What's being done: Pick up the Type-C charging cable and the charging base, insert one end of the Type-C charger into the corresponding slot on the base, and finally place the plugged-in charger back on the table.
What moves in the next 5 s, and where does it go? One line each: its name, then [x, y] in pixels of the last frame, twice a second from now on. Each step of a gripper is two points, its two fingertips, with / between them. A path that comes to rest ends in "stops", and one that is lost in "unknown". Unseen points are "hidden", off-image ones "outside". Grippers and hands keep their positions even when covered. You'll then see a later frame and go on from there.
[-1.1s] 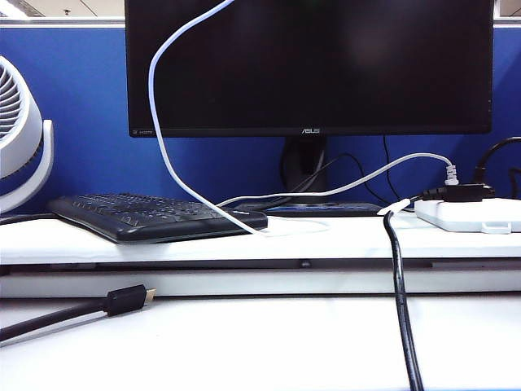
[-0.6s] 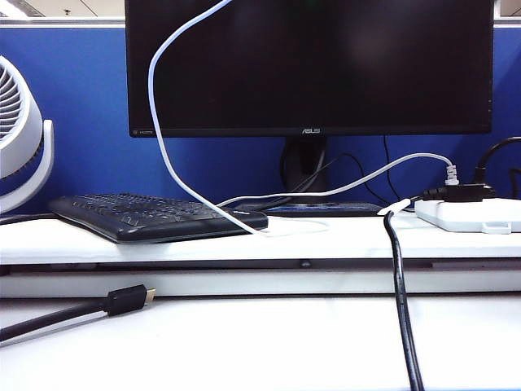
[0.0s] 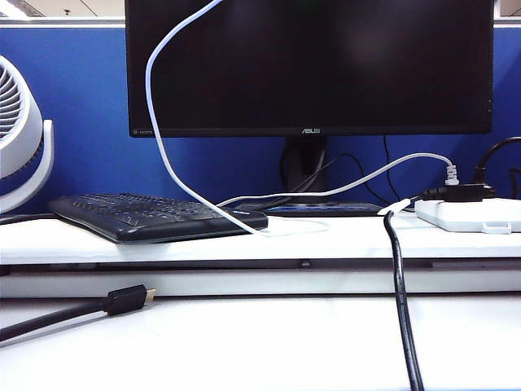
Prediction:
white charging base: hidden hidden hidden hidden hidden hidden hidden hidden [310, 128] [340, 176] [349, 199]
white Type-C cable: [160, 143] [160, 143] [163, 143] [162, 143] [154, 140] [152, 137] [120, 124] [159, 128] [265, 177] [285, 195] [287, 198]
robot's left gripper: outside outside outside outside outside outside outside [285, 5]/outside [308, 126]/[324, 109] [339, 172]/[357, 158] [341, 192]/[361, 182]

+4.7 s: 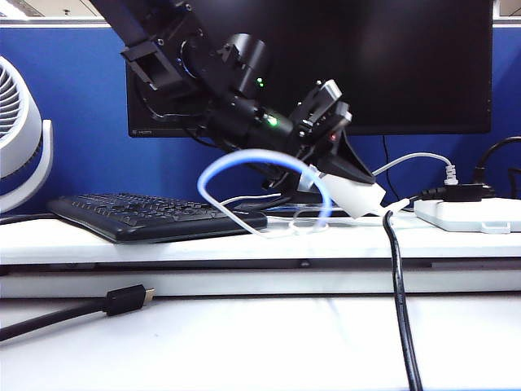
white charging base: [351, 191] [348, 206] [347, 212] stops
robot's left gripper: [342, 189]/[362, 179] [334, 195]/[364, 181] [335, 105]/[336, 105] outside outside outside outside outside outside outside outside

